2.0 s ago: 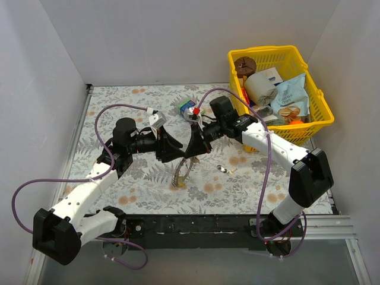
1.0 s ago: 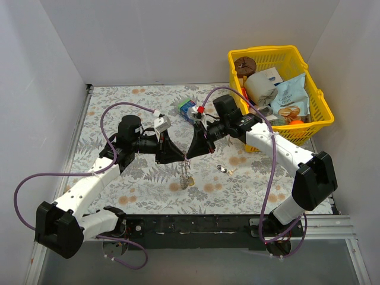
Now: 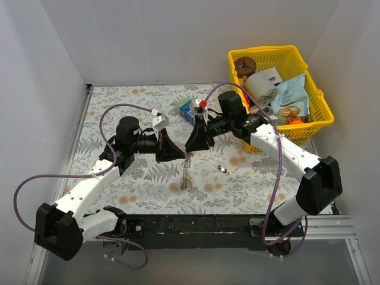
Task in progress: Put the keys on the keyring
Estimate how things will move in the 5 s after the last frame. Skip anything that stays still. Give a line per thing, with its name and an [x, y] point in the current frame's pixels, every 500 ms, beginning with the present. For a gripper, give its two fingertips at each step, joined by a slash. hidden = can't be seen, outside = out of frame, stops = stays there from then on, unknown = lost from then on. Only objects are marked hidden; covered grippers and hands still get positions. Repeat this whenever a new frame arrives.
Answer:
large metal keyring with tagged keys: [186, 169] [185, 165] [183, 164] [184, 161] [185, 168] [186, 168] [187, 166] [187, 163] [187, 162] [185, 162] [183, 162]
robot's left gripper: [185, 155]/[185, 156] [183, 149]/[184, 150] [183, 149]/[184, 150] [183, 148]/[183, 148] [173, 135]/[184, 144] [179, 143]/[184, 150] [184, 148]/[187, 152] [187, 146]/[189, 149] [188, 148]/[189, 149] [187, 151]/[187, 152] [185, 150]/[185, 151]
robot's right gripper: [185, 150]/[185, 146] [188, 152]/[188, 145] [184, 151]/[185, 145] [184, 149]/[184, 149] [185, 152]/[185, 152] [187, 151]/[187, 151] [189, 146]/[189, 146] [189, 147]/[189, 147] [189, 149]/[190, 144] [197, 144]/[198, 134] [196, 150]/[197, 143]

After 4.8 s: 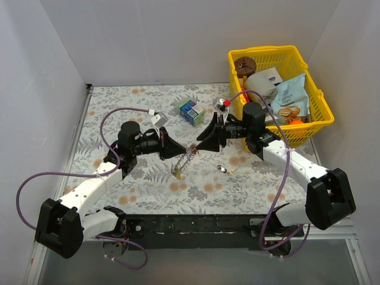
large metal keyring with tagged keys: [184, 162] [181, 163] [176, 170] stops
robot's left gripper: [186, 149]/[186, 150] [185, 152]/[185, 153] [190, 165]/[190, 166] [180, 153]/[193, 158] [166, 148]/[180, 147] [165, 150]/[178, 149] [169, 152]/[180, 152] [178, 160]/[188, 163] [180, 164]/[189, 166] [173, 155]/[183, 155] [171, 157]/[182, 157]
robot's right gripper: [196, 146]/[196, 139] [197, 151]/[198, 145] [199, 157]/[202, 151] [198, 157]/[205, 148] [197, 159]/[204, 154] [194, 157]/[200, 152] [193, 166]/[199, 161] [192, 166]/[199, 162] [196, 165]/[197, 165] [197, 171]/[197, 171] [192, 168]/[192, 168]

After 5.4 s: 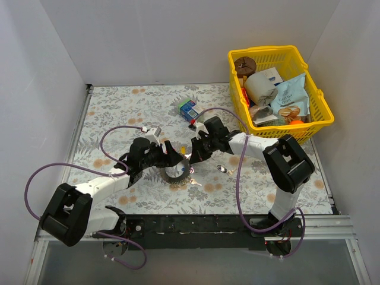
large metal keyring with tagged keys: [175, 169] [176, 169] [176, 169] [176, 169] [176, 169] [174, 169] [164, 169] [162, 168] stops
robot's left gripper: [171, 158]/[183, 157] [172, 160]/[183, 159] [173, 162]/[184, 161] [175, 164]/[185, 164] [176, 164]/[185, 163] [176, 164]/[185, 163] [170, 160]/[179, 159] [162, 153]/[173, 152] stops
robot's right gripper: [190, 162]/[190, 162] [192, 158]/[192, 158] [194, 165]/[200, 162] [191, 165]/[196, 162] [189, 174]/[193, 171] [187, 173]/[190, 171] [176, 171]/[179, 169] [174, 167]/[180, 165] [174, 163]/[181, 162] [170, 162]/[175, 161] [172, 164]/[172, 164]

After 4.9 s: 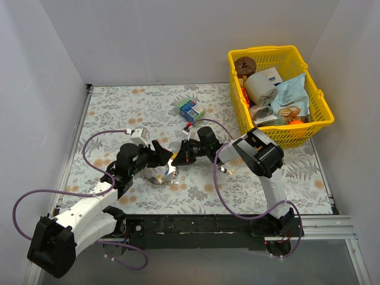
large metal keyring with tagged keys: [160, 170] [166, 169] [173, 166] [180, 164] [183, 162] [187, 160] [184, 165] [179, 170] stops
robot's left gripper: [160, 153]/[172, 152] [160, 153]/[172, 153] [164, 159]/[175, 159] [166, 161]/[177, 161] [164, 157]/[175, 158] [161, 153]/[171, 153] [154, 150]/[165, 148] [150, 150]/[164, 146] [153, 153]/[167, 150] [157, 155]/[170, 151] [158, 157]/[171, 153]
robot's right gripper: [172, 164]/[172, 164] [179, 165]/[179, 165] [189, 163]/[189, 163] [193, 161]/[193, 161] [196, 141]/[196, 141] [194, 153]/[194, 153] [188, 169]/[188, 169] [183, 186]/[187, 177] [189, 171]/[199, 159] [199, 166]/[199, 166] [201, 171]/[201, 171]

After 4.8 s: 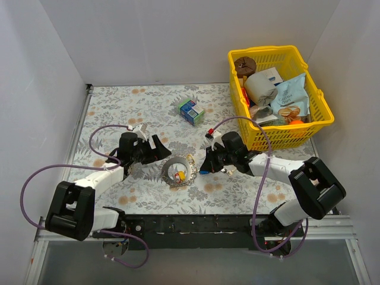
robot's left gripper: [157, 156]/[171, 152] [160, 160]/[172, 155] [162, 158]/[173, 154] [173, 154]/[183, 152] [185, 157]/[190, 157] [188, 159]/[191, 160] [190, 160]/[191, 160] [190, 163]/[191, 163] [191, 161]/[191, 162] [191, 164]/[192, 165] [192, 166]/[192, 167]
robot's right gripper: [200, 169]/[200, 169] [200, 171]/[200, 171] [196, 159]/[196, 159] [197, 159]/[197, 159] [198, 167]/[198, 167] [196, 171]/[196, 171] [196, 171]/[196, 171] [199, 163]/[200, 162] [197, 162]/[202, 157] [197, 163]/[199, 157] [196, 164]/[197, 158]

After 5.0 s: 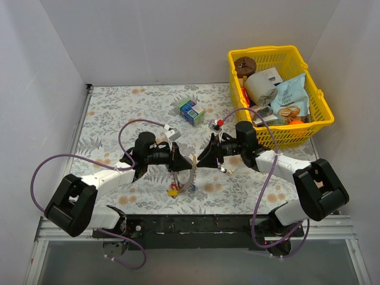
large metal keyring with tagged keys: [184, 176] [186, 177] [186, 177] [188, 173] [190, 167] [191, 161] [193, 157] [194, 159] stops
robot's left gripper: [192, 166]/[192, 167] [194, 166]/[194, 167] [194, 167]/[194, 167] [190, 156]/[197, 163] [188, 147]/[195, 155] [185, 142]/[189, 149] [185, 143]/[186, 149] [188, 143]/[188, 147] [192, 145]/[192, 149] [195, 147]/[195, 148] [196, 147]/[196, 148]
robot's right gripper: [196, 164]/[197, 159] [195, 167]/[195, 163] [194, 165]/[194, 165] [194, 159]/[194, 159] [193, 152]/[193, 152] [193, 144]/[193, 144] stops

